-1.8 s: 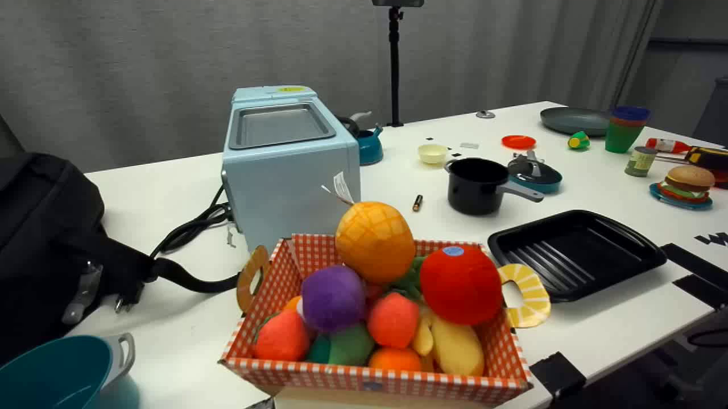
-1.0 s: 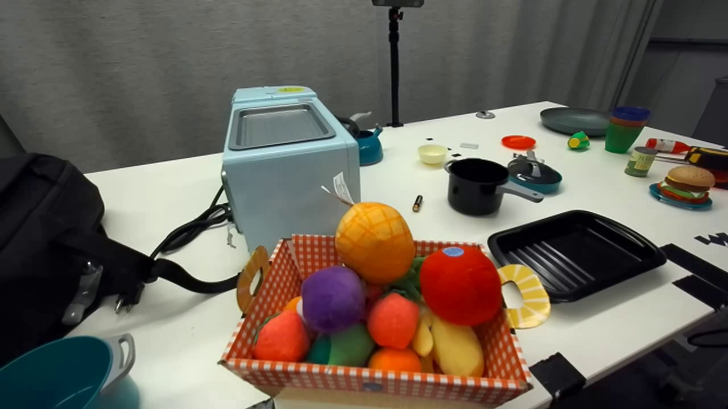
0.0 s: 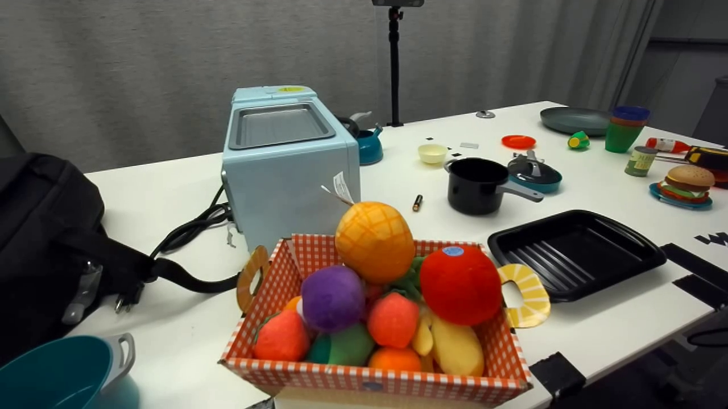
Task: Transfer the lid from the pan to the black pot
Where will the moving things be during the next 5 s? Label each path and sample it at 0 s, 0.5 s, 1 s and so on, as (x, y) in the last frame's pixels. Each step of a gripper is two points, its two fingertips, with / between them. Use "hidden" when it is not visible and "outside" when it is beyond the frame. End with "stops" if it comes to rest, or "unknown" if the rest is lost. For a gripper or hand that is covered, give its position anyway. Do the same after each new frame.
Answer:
gripper: outside outside outside outside outside outside/(709, 119) (674, 113)/(628, 121) (632, 120)/(585, 125) (628, 120)/(582, 125) (630, 123)/(583, 128) (612, 132)/(566, 135)

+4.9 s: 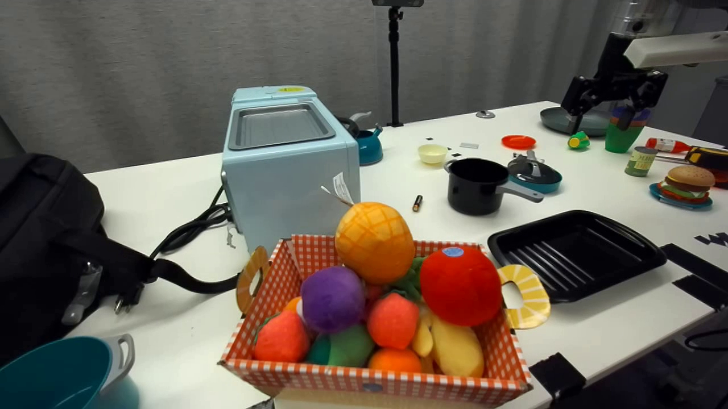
glass lid with gray handle: (535, 170) (535, 170) (535, 170) (535, 170) (537, 170) (539, 170) (539, 161) (527, 128) (507, 112) (487, 120) (478, 130)
gripper: (619, 129)/(573, 133) (590, 137)/(547, 140) (573, 147)/(531, 150) (563, 157)/(523, 160) (557, 164)/(522, 166) (549, 165)/(534, 166) (545, 159)/(539, 159) (535, 119)/(529, 118) (509, 95)/(503, 94) (490, 110)/(484, 109) (482, 122)/(476, 122)

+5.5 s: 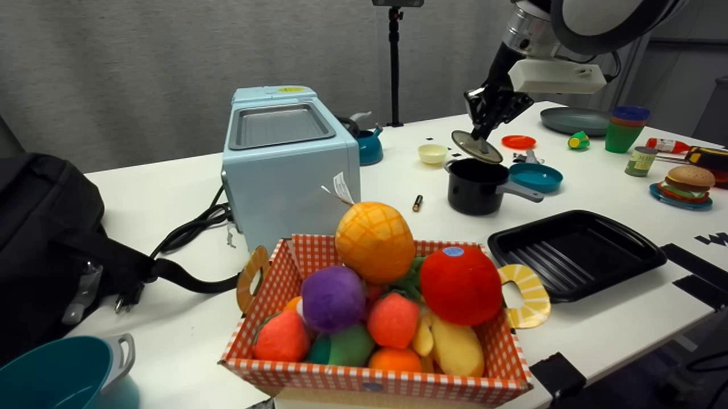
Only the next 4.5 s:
glass lid with gray handle: (477, 147) (475, 156) (474, 165) (478, 166) stops
gripper: (480, 137)/(474, 137) (478, 147)/(472, 148) (475, 158)/(469, 159) (484, 156)/(476, 157) (499, 152)/(471, 156) (517, 129)/(480, 133) (547, 100)/(508, 102) (580, 81)/(541, 81) (601, 76)/(562, 75) (601, 77)/(562, 75)

